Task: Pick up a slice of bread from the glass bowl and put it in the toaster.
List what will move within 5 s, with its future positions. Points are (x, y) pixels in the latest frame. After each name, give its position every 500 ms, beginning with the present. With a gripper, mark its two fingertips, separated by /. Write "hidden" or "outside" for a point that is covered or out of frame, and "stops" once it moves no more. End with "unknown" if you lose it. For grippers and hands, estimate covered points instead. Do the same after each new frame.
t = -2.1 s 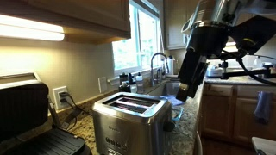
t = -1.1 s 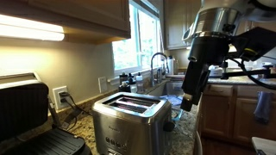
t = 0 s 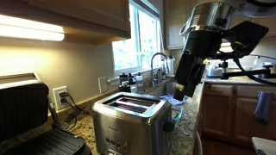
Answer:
gripper: (188, 96)/(179, 100) (188, 90)/(178, 93) (191, 86)/(180, 89) (194, 83)/(181, 86) (194, 84)/(181, 87) (193, 85)/(180, 88) (195, 85)/(179, 88) (196, 85)/(180, 88) (193, 88)/(177, 91) (189, 89)/(175, 92) (188, 90)/(176, 94)

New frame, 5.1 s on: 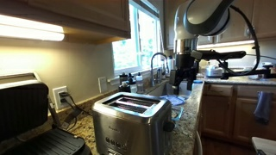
gripper: (189, 90)/(177, 94) (187, 93)/(178, 98) (180, 97)/(173, 104) (178, 100)/(170, 107) (176, 103)/(168, 110) (175, 104)/(167, 111) (172, 105)/(164, 112) (170, 107)/(162, 114) (170, 109)/(162, 115) (167, 111)/(164, 114) (164, 111)/(163, 112)

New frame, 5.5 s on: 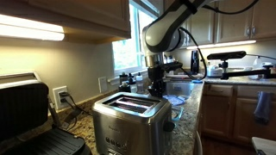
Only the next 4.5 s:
slice of bread: hidden (160, 96) (159, 93) (157, 89) (155, 84) (152, 82) (147, 81) (146, 82) (144, 85) (143, 87)
gripper: (161, 103)/(160, 104) (162, 95)/(160, 96) (162, 87)/(161, 88) (160, 82)/(159, 83) (158, 80)/(157, 81) (154, 77)/(153, 78) (149, 76)/(148, 78) (148, 77)/(146, 78) (146, 79)/(144, 81) (144, 83)/(143, 84)

